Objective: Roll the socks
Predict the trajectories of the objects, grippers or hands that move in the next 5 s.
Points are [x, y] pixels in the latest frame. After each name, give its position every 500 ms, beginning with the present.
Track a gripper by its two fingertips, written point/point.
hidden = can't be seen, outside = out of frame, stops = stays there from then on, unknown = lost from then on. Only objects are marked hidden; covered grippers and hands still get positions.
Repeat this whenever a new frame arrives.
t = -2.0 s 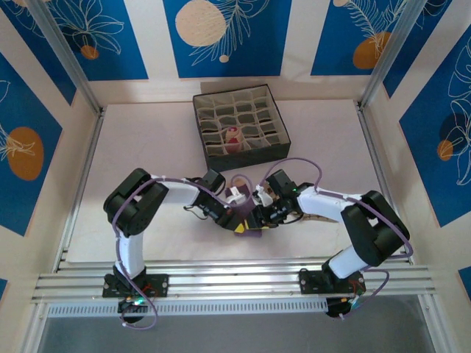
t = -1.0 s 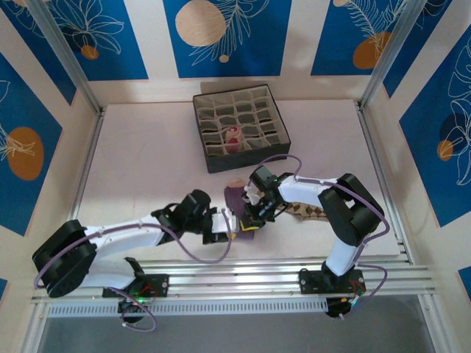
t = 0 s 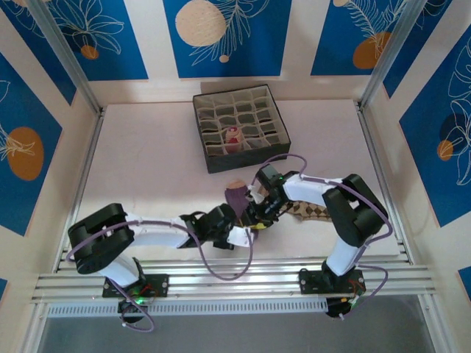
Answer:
purple and beige socks: [241, 210] [245, 211] [247, 211] [247, 212] [247, 212] [247, 212] [248, 213] stops
robot's left gripper: [240, 232]/[240, 232] [245, 233]/[245, 233] [244, 232]/[244, 232] [236, 225]/[237, 229] [240, 230]/[240, 240] [244, 225]/[243, 237] [246, 230]/[246, 230] [245, 231]/[245, 231] [243, 229]/[243, 229] [244, 229]/[244, 229] [237, 221]/[239, 227]
robot's right gripper: [243, 228]/[251, 229] [248, 229]/[258, 229] [252, 231]/[258, 231] [255, 228]/[257, 229] [254, 228]/[256, 229] [254, 229]/[256, 229] [252, 226]/[263, 228] [255, 220]/[262, 221] [249, 222]/[258, 223] [253, 225]/[255, 225] [250, 226]/[251, 226]

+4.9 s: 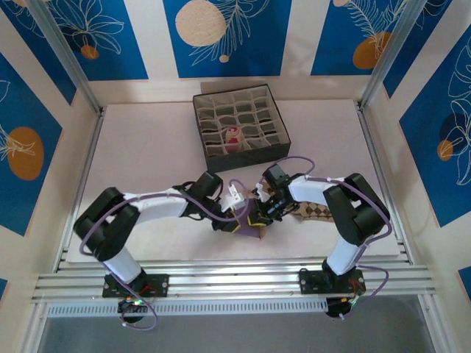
robot's left gripper: [238, 224]/[240, 227] [244, 226]/[244, 237] [245, 230]/[245, 230] [245, 228]/[245, 228] [247, 228]/[247, 229] [248, 228]/[248, 228] [246, 228]/[246, 228] [236, 218]/[238, 224] [240, 221]/[241, 230] [247, 225]/[247, 234] [250, 227]/[250, 227]
robot's right gripper: [251, 225]/[251, 226] [249, 226]/[250, 226] [246, 225]/[252, 227] [251, 222]/[261, 224] [250, 221]/[259, 222] [255, 220]/[265, 221] [254, 223]/[255, 224] [251, 224]/[252, 224] [252, 225]/[253, 225] [252, 225]/[253, 226] [254, 223]/[264, 226]

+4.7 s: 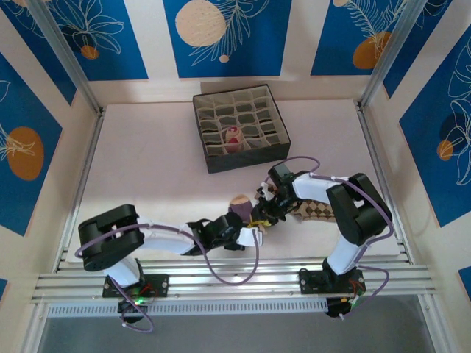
robot's left gripper: [249, 229]/[249, 229] [249, 225]/[249, 225] [244, 220]/[244, 220] [242, 218]/[242, 218] [236, 211]/[238, 218] [240, 221]/[240, 232] [245, 223]/[245, 223] [242, 221]/[242, 221] [244, 221]/[244, 222] [239, 216]/[240, 222] [240, 219]/[242, 230]
robot's right gripper: [252, 224]/[256, 225] [257, 217]/[267, 220] [253, 215]/[262, 217] [250, 218]/[252, 218] [253, 220]/[254, 220] [253, 222]/[253, 222] [253, 220]/[257, 221] [252, 216]/[263, 218] [248, 217]/[257, 219] [249, 216]/[251, 216] [249, 216]/[251, 217]

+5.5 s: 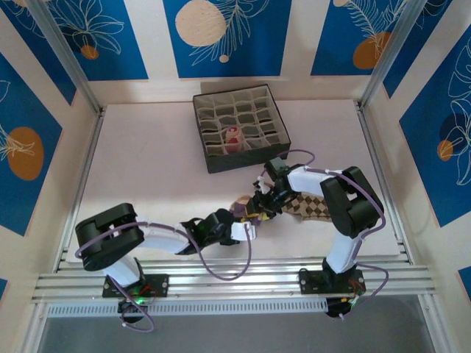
robot's left gripper: [244, 222]/[244, 223] [245, 222]/[245, 222] [245, 215]/[245, 215] [240, 214]/[241, 217] [232, 219]/[233, 229] [238, 219]/[239, 231] [239, 221]/[239, 222] [239, 215]/[240, 215] [234, 213]/[236, 216] [227, 208]/[231, 221] [238, 212]/[240, 222]
robot's right gripper: [247, 217]/[254, 219] [250, 214]/[262, 216] [250, 212]/[263, 213] [247, 210]/[250, 211] [246, 217]/[248, 217] [248, 219]/[250, 219] [249, 219]/[262, 221] [248, 211]/[259, 213] [248, 210]/[250, 210] stops

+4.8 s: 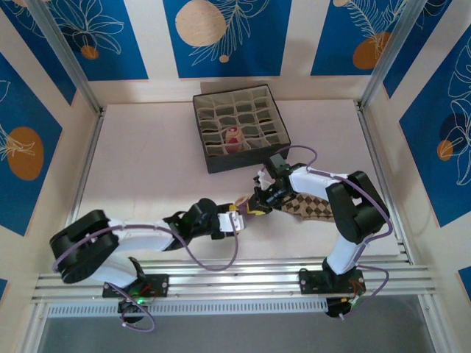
purple and beige socks: [244, 210] [246, 209] [238, 209] [240, 213] [237, 215] [233, 199] [228, 182] [222, 186] [219, 196] [223, 190] [222, 193]
robot's left gripper: [236, 210]/[239, 225] [241, 214]/[241, 214] [234, 213]/[234, 213] [233, 214]/[233, 214] [233, 217]/[233, 217] [229, 214]/[230, 215] [215, 183]/[219, 193] [211, 182]/[215, 201] [214, 182]/[214, 205] [217, 183]/[215, 209] [220, 185]/[218, 205]
robot's right gripper: [250, 212]/[252, 212] [251, 213]/[261, 215] [250, 205]/[260, 200] [246, 226]/[250, 207] [244, 223]/[243, 205] [239, 214]/[239, 213] [233, 191]/[235, 187] [220, 189]/[221, 186] [217, 200]/[216, 198] [221, 194]/[221, 191] [220, 197]/[220, 194]

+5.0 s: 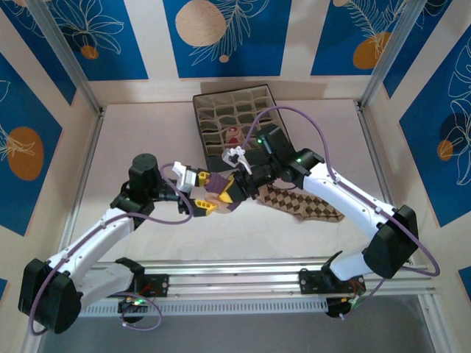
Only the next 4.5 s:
purple and beige socks: [222, 193] [223, 196] [228, 177] [237, 156] [247, 134] [254, 127] [262, 129] [269, 131] stops
robot's left gripper: [220, 185]/[218, 205] [218, 197]/[218, 197] [223, 180]/[223, 180] [230, 165]/[230, 165] [239, 135]/[239, 135] [264, 121]/[264, 121] [267, 127]/[267, 127] [264, 133]/[266, 138] [261, 123]/[267, 135] [256, 114]/[260, 124]
robot's right gripper: [220, 197]/[220, 194] [220, 201]/[220, 196] [231, 177]/[233, 168] [237, 163]/[243, 155] [272, 134]/[286, 136] [284, 140]/[294, 143] [283, 143]/[288, 144] [280, 143]/[286, 145] [286, 139]/[293, 141] [298, 168]/[306, 172]

